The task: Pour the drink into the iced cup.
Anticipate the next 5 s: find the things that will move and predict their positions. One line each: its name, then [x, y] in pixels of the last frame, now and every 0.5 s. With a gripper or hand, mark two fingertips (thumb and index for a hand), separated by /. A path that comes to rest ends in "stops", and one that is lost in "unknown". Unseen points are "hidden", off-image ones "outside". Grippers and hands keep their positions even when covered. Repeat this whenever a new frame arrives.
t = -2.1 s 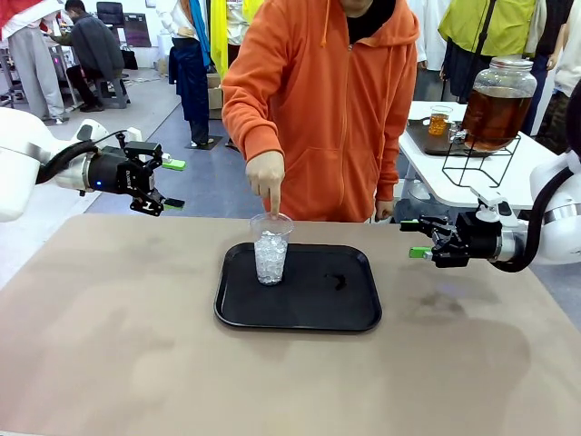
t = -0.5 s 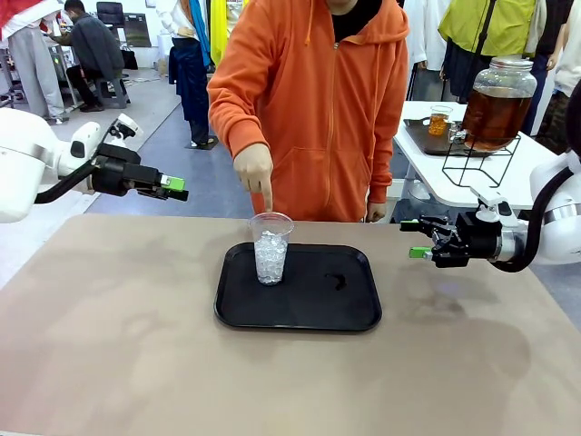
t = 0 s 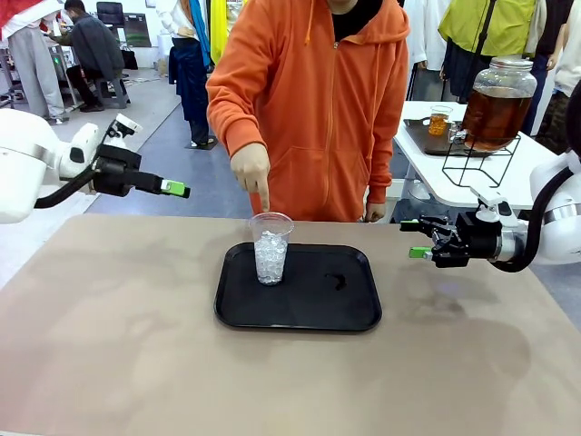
hand on the left: [263, 184]/[266, 211] [264, 185]/[268, 212] [264, 186]/[268, 212] [265, 187]/[268, 214] [265, 186]/[268, 214] [264, 184]/[268, 211] [260, 188]/[263, 210] [252, 200]/[252, 213] [244, 213]/[242, 217] [231, 216]/[227, 223] [219, 213]/[216, 221]
hand on the right: [367, 220]/[371, 222] [367, 221]/[371, 223] [365, 221]/[370, 223] [365, 221]/[369, 223] [365, 221]/[370, 223] [367, 221]/[371, 223] [367, 221]/[372, 223] [367, 221]/[372, 223] [365, 221]/[369, 223] [354, 221]/[359, 223] [347, 222]/[351, 225]
robot's left gripper: [185, 193]/[191, 193] [198, 222]/[203, 201] [205, 232]/[209, 208] [205, 234]/[209, 211] [226, 253]/[228, 230] [238, 265]/[241, 241] [248, 258]/[249, 234] [255, 260]/[257, 236] [263, 265]/[265, 242] [273, 262]/[274, 239] [279, 264]/[279, 241]

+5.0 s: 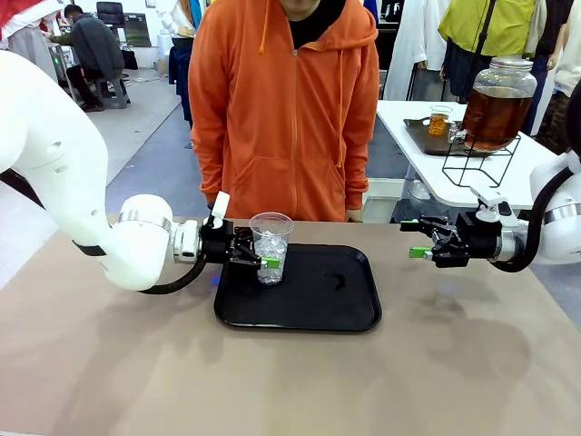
clear plastic cup with ice: [271, 250] [273, 243] [277, 212] [281, 178] stops
hand on the left: [219, 213]/[216, 221] [219, 212]/[216, 220] [222, 210]/[218, 218] [240, 216]/[236, 221] [258, 216]/[251, 218] [311, 159]/[292, 156] [317, 151]/[274, 143] [306, 159]/[270, 154] stops
hand on the right: [347, 222]/[351, 225] [348, 222]/[353, 226] [353, 221]/[357, 225] [361, 221]/[366, 223] [369, 221]/[374, 223] [376, 221]/[380, 223] stops
robot's left gripper: [279, 264]/[279, 241] [283, 261]/[282, 245] [289, 222]/[288, 207] [294, 183]/[292, 171] [293, 193]/[291, 181] [293, 193]/[291, 180] [293, 193]/[291, 180] [293, 192]/[291, 180] [293, 192]/[291, 179] [291, 192]/[289, 179] [267, 194]/[267, 177]

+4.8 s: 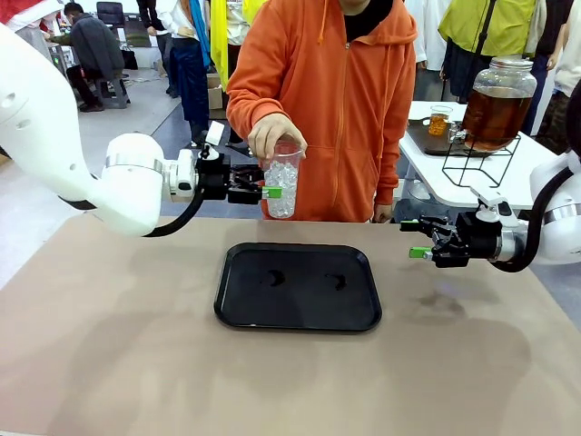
clear plastic cup with ice: [281, 178] [282, 179] [283, 180] [284, 182] [299, 182] [382, 168] [405, 164] [425, 159] [433, 157] [439, 155] [440, 155]
hand on the left: [304, 156]/[269, 158] [305, 158]/[270, 160] [306, 160]/[272, 162] [308, 163]/[274, 164] [320, 159]/[299, 166] [406, 156]/[401, 165] [438, 131]/[438, 138] [463, 111]/[467, 116] [463, 113]/[468, 114] [464, 115]/[469, 113] [468, 120]/[473, 117]
hand on the right: [375, 220]/[379, 222] [374, 219]/[379, 221] [373, 218]/[378, 220] [373, 217]/[378, 219] [379, 213]/[385, 214] [371, 163]/[379, 163] [402, 157]/[411, 152] [428, 152]/[437, 143] [432, 150]/[443, 141] [436, 148]/[448, 139] [436, 147]/[448, 138]
robot's left gripper: [280, 193]/[278, 176] [239, 205]/[243, 187] [197, 227]/[202, 205] [193, 231]/[199, 210] stops

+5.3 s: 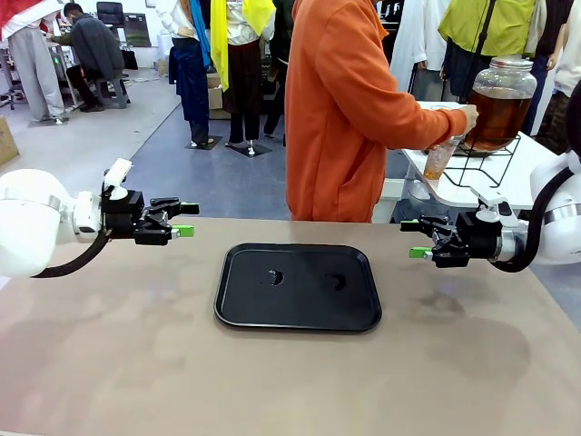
clear plastic cup with ice: [440, 155] [440, 155] [440, 155] [440, 155] [440, 155] [440, 155] [434, 155] [423, 156] [408, 150] [437, 122] [450, 128]
hand on the left: [470, 123]/[476, 120] [470, 123]/[476, 120] [470, 123]/[476, 120] [470, 123]/[476, 120] [470, 123]/[476, 120] [463, 119]/[468, 116] [462, 121]/[467, 118] [458, 129]/[464, 125] [434, 151]/[440, 152] [398, 173]/[402, 177] [390, 174]/[394, 178]
hand on the right: [436, 147]/[448, 138] [436, 147]/[448, 138] [436, 147]/[448, 138] [436, 147]/[448, 138] [436, 147]/[448, 138] [436, 147]/[448, 138] outside outside [414, 139]/[426, 132] [441, 114]/[453, 103] [454, 121]/[462, 110]

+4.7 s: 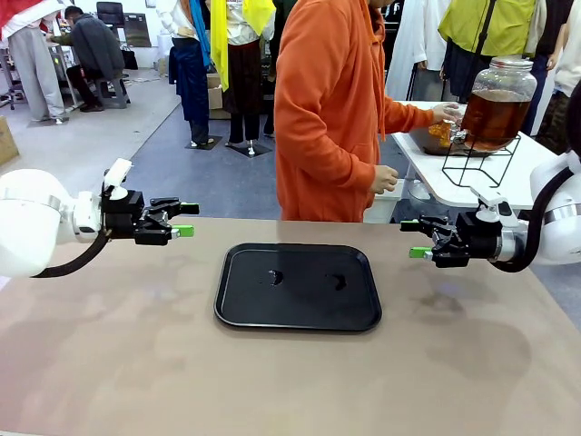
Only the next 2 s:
hand on the left: [393, 173]/[398, 177] [387, 175]/[391, 179] [381, 178]/[385, 182] [375, 177]/[380, 181] [373, 174]/[378, 178]
hand on the right: [456, 119]/[463, 109] [453, 122]/[462, 111] [423, 142]/[432, 134] [379, 171]/[389, 165] outside

